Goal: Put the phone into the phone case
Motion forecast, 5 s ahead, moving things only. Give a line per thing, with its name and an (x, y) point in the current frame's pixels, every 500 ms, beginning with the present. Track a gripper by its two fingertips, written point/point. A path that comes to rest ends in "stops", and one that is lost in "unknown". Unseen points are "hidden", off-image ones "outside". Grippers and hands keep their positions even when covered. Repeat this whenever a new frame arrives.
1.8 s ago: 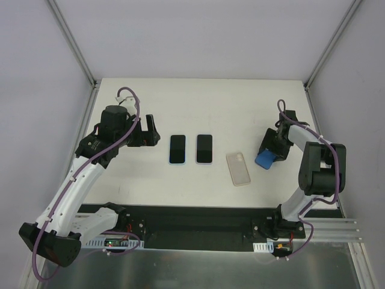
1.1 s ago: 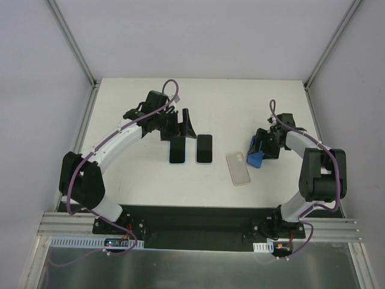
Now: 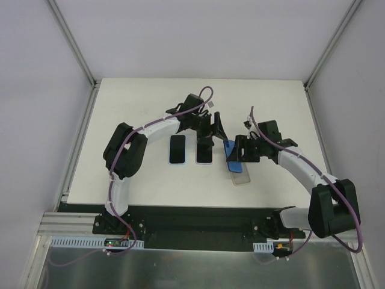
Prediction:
blue phone with black screen: (232, 157) (230, 157) (231, 158) hidden (230, 154) (231, 153) (233, 152) hidden (243, 163) stops
robot's left gripper: (215, 144)/(227, 139) (225, 144)/(227, 143) (225, 143)/(226, 143) (224, 144)/(225, 143) (223, 142)/(224, 141) (222, 141)/(223, 140) (213, 135)/(223, 126) (195, 134)/(205, 127) (207, 149)/(209, 148) (215, 160)/(216, 160) (218, 160)/(219, 160)
robot's right gripper: (228, 160)/(239, 160) (225, 161)/(236, 161) (227, 156)/(241, 152) (225, 161)/(232, 155) (223, 163)/(228, 159) (229, 158)/(229, 158) (233, 156)/(233, 156) (246, 166)/(246, 166) (244, 165)/(244, 165) (245, 164)/(247, 164) (246, 171)/(247, 171)

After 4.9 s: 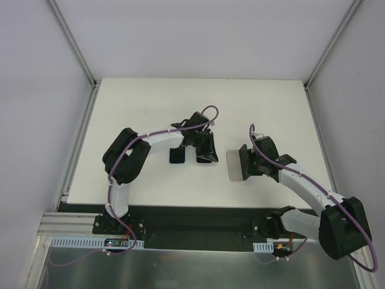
blue phone with black screen: (244, 162) (244, 163) (241, 163) (239, 162) (238, 161) (238, 161) (236, 160) (233, 159) (232, 159) (232, 159) (235, 161)
robot's left gripper: (218, 160)/(219, 160) (220, 162)/(220, 161) (222, 162)/(222, 162) (227, 168)/(227, 168) (228, 175)/(229, 175) (225, 173)/(226, 173) (222, 172)/(223, 172) (225, 173)/(225, 173) (224, 172)/(224, 172) (223, 171)/(224, 171) (228, 155)/(233, 155)
robot's right gripper: (246, 171)/(247, 171) (248, 170)/(249, 170) (242, 172)/(243, 172) (239, 170)/(240, 170) (238, 169)/(239, 169) (238, 169)/(239, 169) (237, 169)/(238, 169) (233, 168)/(233, 168) (230, 167)/(231, 167) (231, 168)/(233, 169) (239, 168)/(247, 171)

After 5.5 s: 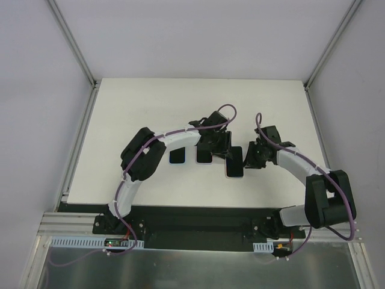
blue phone with black screen: (235, 161) (234, 161) (235, 162) (233, 161) (233, 162) (233, 161) (234, 163) (230, 162) (224, 162) (219, 162) (217, 160)
translucent beige phone case: (235, 162) (234, 162) (235, 162) (233, 162) (233, 163) (233, 162) (234, 163) (230, 163) (224, 163) (219, 163) (217, 160)
robot's left gripper: (226, 158)/(233, 158) (226, 160)/(230, 160) (227, 160)/(228, 160) (226, 160)/(226, 160) (227, 160)/(227, 160) (227, 160)/(228, 160) (228, 161)/(229, 161) (221, 161)/(227, 160) (212, 159)/(220, 159) (217, 163)/(219, 163) (216, 160)/(216, 160)
robot's right gripper: (243, 166)/(245, 166) (239, 164)/(242, 166) (235, 161)/(246, 165) (233, 155)/(240, 161) (233, 157)/(237, 162) (236, 159)/(236, 160) (235, 160)/(237, 162) (237, 157)/(238, 158) (227, 158)/(227, 158) (221, 160)/(221, 160) (220, 162)/(223, 162)

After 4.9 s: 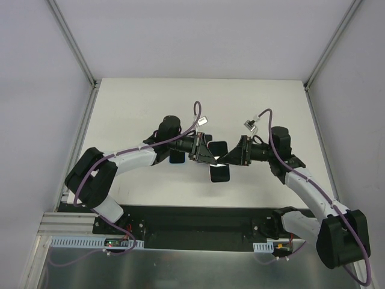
blue phone with black screen: (219, 161) (211, 152) (211, 152) (209, 153) (207, 158) (213, 172) (214, 171) (214, 170) stops
translucent beige phone case: (219, 162) (211, 153) (211, 153) (209, 154) (207, 158) (213, 172) (214, 172) (214, 171) stops
robot's left gripper: (217, 162)/(217, 161) (210, 153)/(210, 153) (209, 153)/(209, 153) (207, 154)/(208, 154) (205, 157)/(206, 157) (212, 171)/(212, 171) stops
robot's right gripper: (220, 160)/(223, 161) (219, 170)/(222, 171) (215, 169)/(217, 170) (215, 169)/(215, 169) (214, 166)/(217, 168) (216, 164)/(220, 165) (219, 164)/(219, 164) (221, 160)/(225, 159) (223, 157)/(223, 157) (222, 151)/(226, 150) (221, 151)/(221, 151)

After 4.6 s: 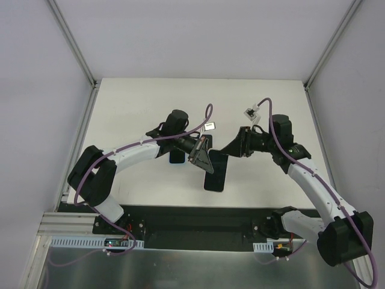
blue phone with black screen: (217, 170) (217, 170) (209, 165) (187, 156) (166, 146) (159, 145) (158, 147) stops
translucent beige phone case: (217, 171) (217, 170) (209, 166) (187, 156) (166, 147) (159, 146) (158, 148) stops
robot's left gripper: (214, 171)/(215, 171) (215, 170)/(215, 170) (212, 161)/(213, 160) (192, 139)/(193, 138) (165, 143)/(167, 142) (156, 147)/(158, 147) (150, 149)/(158, 146) (154, 136)/(156, 136) (183, 139)/(183, 139) stops
robot's right gripper: (221, 151)/(224, 150) (221, 151)/(223, 151) (230, 144)/(238, 148) (233, 150)/(246, 156) (235, 152)/(247, 157) (234, 155)/(246, 160) (234, 156)/(246, 161) (235, 157)/(248, 162) stops

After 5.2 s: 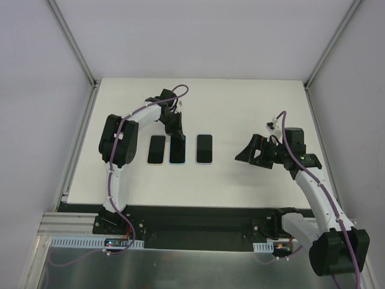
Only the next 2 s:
robot's left gripper: (181, 140)/(181, 140) (182, 139)/(182, 139) (187, 136)/(188, 136) (180, 112)/(186, 113) (160, 145)/(176, 150)
robot's right gripper: (236, 158)/(250, 162) (237, 159)/(251, 163) (239, 161)/(253, 164) (241, 162)/(256, 165) (246, 166)/(262, 167)

